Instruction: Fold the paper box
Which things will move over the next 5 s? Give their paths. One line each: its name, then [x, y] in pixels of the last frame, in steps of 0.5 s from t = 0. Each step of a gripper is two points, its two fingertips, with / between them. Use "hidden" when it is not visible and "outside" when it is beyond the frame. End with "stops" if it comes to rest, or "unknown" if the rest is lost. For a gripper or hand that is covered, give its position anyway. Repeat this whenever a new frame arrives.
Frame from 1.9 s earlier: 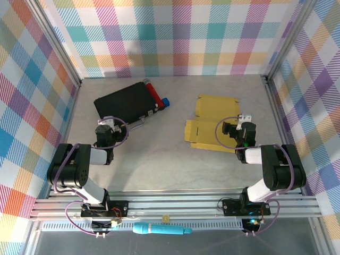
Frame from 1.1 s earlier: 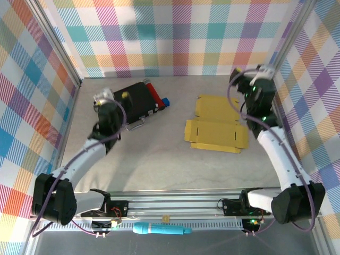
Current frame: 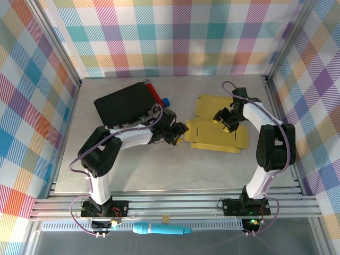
yellow paper box: [217, 124] [216, 125] [206, 128] [193, 132] [192, 132] [193, 134] [194, 134] [194, 133] stops
robot's left gripper: [182, 139]/[187, 132] [185, 136]/[191, 128] [180, 138]/[187, 131] [171, 137]/[179, 131] [166, 141]/[174, 137] [165, 141]/[173, 137] [166, 138]/[174, 135] [166, 138]/[174, 135] [166, 138]/[174, 135] [169, 139]/[176, 135] [169, 140]/[177, 135]
robot's right gripper: [216, 122]/[223, 128] [216, 126]/[224, 133] [205, 132]/[212, 139] [203, 122]/[211, 130] [215, 123]/[224, 130] [208, 130]/[217, 135] [207, 132]/[215, 137] [213, 146]/[222, 155] [210, 156]/[215, 168] [211, 148]/[215, 159] [216, 143]/[219, 153]

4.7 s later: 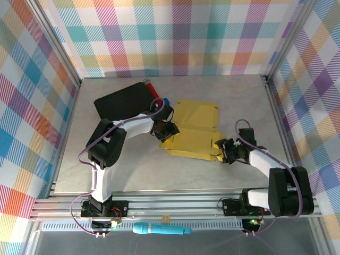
yellow paper box: [194, 131] [194, 131] [197, 132] [198, 133] [196, 131] [195, 130] [193, 131] [190, 132] [188, 134] [187, 138] [186, 141]
robot's left gripper: [169, 139]/[177, 135] [169, 140]/[177, 135] [172, 142]/[180, 137] [174, 143]/[181, 138] [174, 143]/[181, 138] [174, 143]/[181, 139] [172, 145]/[180, 141] [166, 144]/[174, 141] [158, 138]/[166, 135] [157, 134]/[166, 132] [159, 133]/[167, 130]
robot's right gripper: [214, 146]/[217, 155] [217, 147]/[220, 157] [211, 151]/[214, 162] [210, 155]/[213, 165] [211, 145]/[213, 153] [213, 140]/[216, 148] [221, 118]/[228, 126] [210, 123]/[219, 128] [199, 136]/[208, 138] [196, 145]/[203, 148] [198, 151]/[199, 152]

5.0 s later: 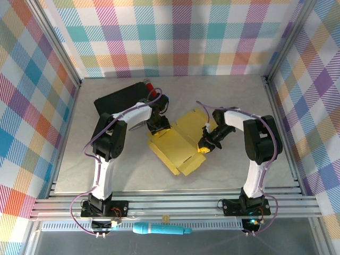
yellow paper box: [186, 141] [184, 137] [182, 133] [181, 131] [180, 127] [181, 119] [182, 115] [183, 112] [181, 107] [181, 102] [184, 102]
robot's left gripper: [159, 133]/[167, 130] [156, 128]/[168, 122] [148, 153]/[158, 141] [157, 151]/[163, 139] [161, 136]/[161, 136] [162, 117]/[162, 117] [160, 116]/[160, 116] [162, 114]/[162, 114] [158, 115]/[161, 100] [164, 103]/[163, 89] [163, 104]/[162, 97]
robot's right gripper: [198, 152]/[199, 152] [195, 147]/[195, 147] [193, 141]/[193, 142] [192, 139]/[192, 140] [192, 139]/[192, 139] [198, 122]/[202, 126] [193, 125]/[203, 132] [191, 116]/[193, 131] [195, 109]/[194, 110] [202, 101]/[202, 101] [207, 100]/[207, 100]

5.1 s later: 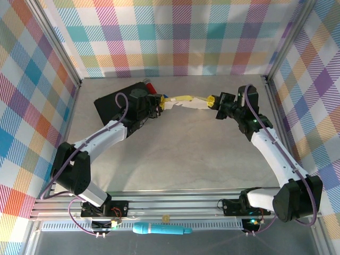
yellow paper box: [185, 102] [192, 104] [191, 105] [189, 104] [192, 106] [194, 108] [194, 108] [193, 111] [192, 115] [189, 114] [188, 113]
robot's left gripper: [163, 102]/[163, 98] [163, 96]/[163, 96] [167, 99]/[167, 99] [168, 98]/[168, 98] [177, 102]/[177, 102] [179, 100]/[179, 100] [179, 101]/[179, 101] [175, 91]/[175, 91] [168, 100]/[168, 100] [165, 105]/[165, 105] [164, 104]/[164, 104]
robot's right gripper: [208, 99]/[207, 100] [219, 82]/[217, 98] [196, 94]/[198, 109] [192, 96]/[195, 110] [191, 101]/[190, 115] [193, 112]/[193, 123] [194, 116]/[194, 117] [198, 92]/[201, 102] [200, 100]/[207, 99] [187, 113]/[191, 101] [181, 112]/[182, 107]

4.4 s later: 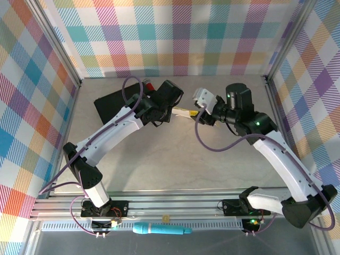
yellow paper box: [190, 114] [189, 113] [188, 112] [187, 115] [189, 122] [190, 130] [191, 134] [190, 135] [190, 135] [183, 142] [183, 139]
robot's left gripper: [165, 105]/[165, 105] [164, 104]/[164, 104] [162, 105]/[163, 100] [126, 69]/[131, 61] [146, 81]/[152, 77] [165, 95]/[169, 90] [174, 98]/[177, 94] [176, 103]/[180, 98] [178, 102]/[178, 102] [165, 113]/[165, 113] [164, 113]/[164, 113]
robot's right gripper: [190, 112]/[196, 101] [182, 115]/[183, 108] [180, 106]/[180, 105] [194, 101]/[195, 100] [200, 119]/[200, 118] [199, 111]/[199, 110] [199, 111]/[199, 110] [198, 111]/[199, 111] [198, 111]/[198, 110] [206, 97]/[217, 98] [199, 107]/[200, 117]

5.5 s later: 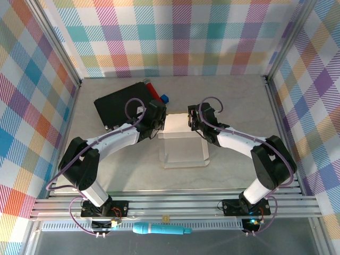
yellow paper box: [183, 139] [184, 137] [184, 135] [185, 130] [192, 123] [195, 125] [197, 126] [198, 127] [195, 126] [193, 126] [185, 123]
robot's left gripper: [163, 114]/[163, 114] [163, 113]/[163, 113] [163, 113]/[163, 113] [161, 118]/[165, 105] [145, 124]/[146, 121] [165, 119]/[166, 116] [174, 120]/[175, 118] [176, 123]/[178, 121] [176, 124]/[176, 124] [161, 123]/[165, 120] [146, 121]/[150, 119]
robot's right gripper: [189, 109]/[189, 115] [185, 109]/[185, 112] [184, 108]/[184, 110] [188, 104]/[188, 104] [201, 100]/[201, 100] [204, 100]/[204, 100] [205, 99]/[205, 100] [206, 98]/[206, 98] [204, 100]/[204, 101] [201, 103]/[201, 103] [188, 98]/[188, 99]

